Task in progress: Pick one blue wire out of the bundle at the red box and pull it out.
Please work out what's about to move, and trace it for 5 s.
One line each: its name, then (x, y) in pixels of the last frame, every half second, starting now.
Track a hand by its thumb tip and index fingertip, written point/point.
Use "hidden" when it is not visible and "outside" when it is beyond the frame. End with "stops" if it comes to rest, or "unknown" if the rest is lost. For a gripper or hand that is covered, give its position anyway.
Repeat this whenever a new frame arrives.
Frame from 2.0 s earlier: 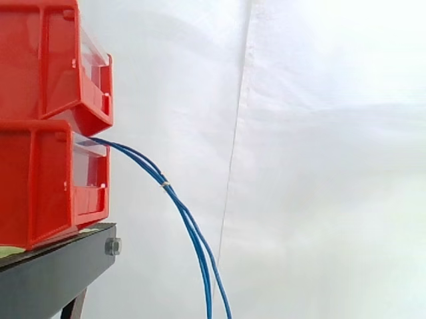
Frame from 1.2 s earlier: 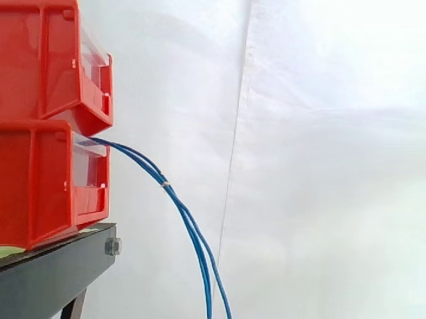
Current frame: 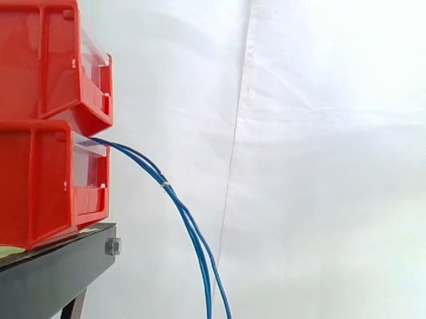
five-fingered robot hand: outside outside (425, 0)/(413, 35) (425, 26)/(382, 97) (406, 60)/(331, 155) (372, 88)/(280, 182) (276, 145)/(204, 235) (261, 158)/(181, 244) (232, 183)/(145, 275) (219, 181)/(124, 271) (208, 154)/(121, 243)

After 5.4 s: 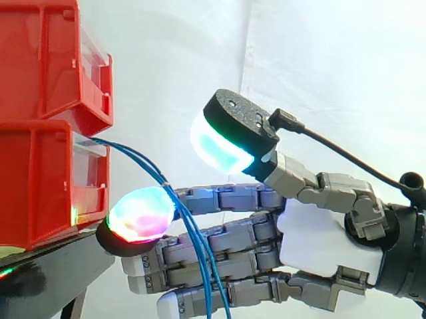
blue wire: (177, 201) (180, 200) (188, 198) (190, 198) (192, 198) (194, 198) (198, 195) (199, 195) (194, 196) (197, 196) (203, 198)
blue wire with yellow tag: (182, 204) (184, 204) (189, 201) (191, 201) (193, 200) (194, 199) (200, 197) (202, 197) (197, 197) (199, 198) (205, 200)
blue wire: (176, 202) (180, 201) (188, 199) (189, 199) (191, 199) (193, 198) (198, 196) (199, 195) (194, 197) (197, 197) (203, 199)
five-fingered robot hand: (198, 133)/(118, 220) (188, 152)/(128, 215) (185, 158)/(138, 215) (184, 158)/(140, 214) (183, 165)/(144, 213) (182, 173)/(148, 211) (187, 164)/(151, 208) (186, 158)/(153, 208) (185, 177)/(153, 212) (192, 184)/(159, 217) (202, 192)/(173, 225)

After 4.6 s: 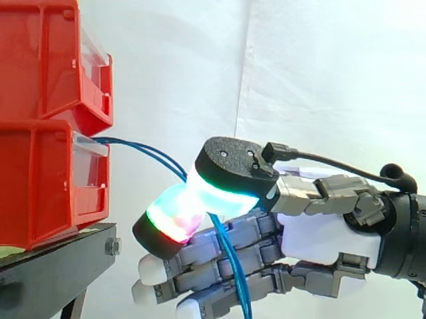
blue wire: (198, 196) (206, 196) (223, 181) (238, 165) (237, 167) (237, 169) (237, 170) (236, 171) (235, 170) (238, 166) (246, 157)
blue wire with yellow tag: (200, 198) (209, 198) (227, 185) (243, 169) (245, 172) (246, 176) (248, 178) (247, 179) (244, 179) (251, 175) (266, 165)
blue wire: (198, 197) (206, 197) (223, 183) (240, 167) (239, 169) (238, 171) (237, 172) (237, 173) (236, 173) (239, 169) (249, 161)
five-fingered robot hand: (194, 184)/(161, 218) (204, 188)/(175, 221) (213, 164)/(186, 199) (219, 138)/(193, 176) (220, 139)/(196, 181) (220, 141)/(199, 186) (220, 143)/(201, 188) (221, 147)/(201, 188) (223, 149)/(201, 186) (222, 139)/(201, 180) (224, 119)/(202, 168)

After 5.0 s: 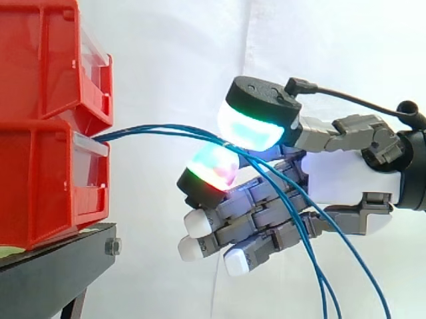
blue wire: (246, 157) (244, 157) (244, 157) (242, 157) (241, 156) (243, 156) (244, 154) (243, 154) (245, 152) (249, 148) (251, 146)
blue wire with yellow tag: (266, 165) (262, 164) (261, 165) (259, 166) (257, 167) (255, 168) (257, 168) (256, 169) (252, 173) (253, 174) (237, 179)
five-fingered robot hand: (224, 119)/(202, 168) (222, 125)/(204, 168) (222, 126)/(204, 168) (222, 128)/(203, 169) (224, 131)/(203, 169) (230, 134)/(202, 169) (228, 124)/(202, 167) (224, 126)/(202, 166) (228, 135)/(204, 165) (234, 117)/(211, 163) (237, 112)/(214, 161)

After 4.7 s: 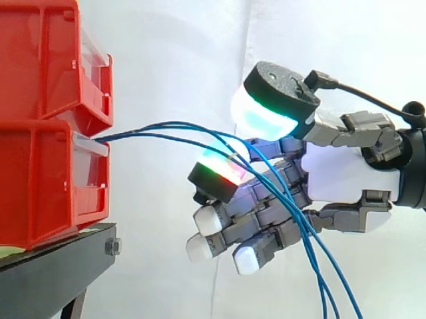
blue wire: (250, 146) (251, 146) (252, 147) (252, 146) (250, 144) (251, 146) (251, 148) (252, 149) (263, 151) (267, 150) (267, 149)
blue wire with yellow tag: (254, 173) (225, 183) (195, 193) (178, 199) (177, 199) stops
blue wire: (246, 163) (245, 164) (244, 164) (245, 154) (249, 135) (248, 148) (252, 150) (250, 152) (226, 150) (222, 150) (225, 152)
five-fingered robot hand: (237, 104)/(214, 161) (237, 117)/(214, 161) (237, 131)/(214, 160) (236, 124)/(214, 159) (233, 99)/(214, 159) (237, 109)/(214, 160) (232, 91)/(211, 163) (221, 113)/(211, 160) (226, 103)/(211, 158) (224, 98)/(211, 155) (219, 104)/(212, 153)

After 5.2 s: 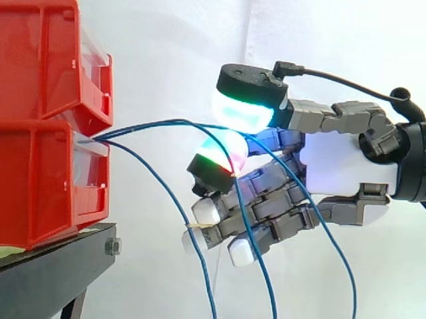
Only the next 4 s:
blue wire: (266, 148) (266, 146) (268, 144) (270, 143) (285, 135) (298, 130) (273, 124) (263, 122) (263, 122)
blue wire: (226, 154) (222, 148) (221, 149) (222, 148) (214, 154) (183, 198) (184, 199) (187, 198) (188, 198)
five-fingered robot hand: (217, 108)/(212, 153) (223, 101)/(212, 152) (219, 99)/(215, 150) (222, 105)/(220, 148) (246, 105)/(248, 143) (300, 118)/(310, 144) (331, 110)/(340, 136) (342, 109)/(351, 133) (341, 110)/(351, 134)

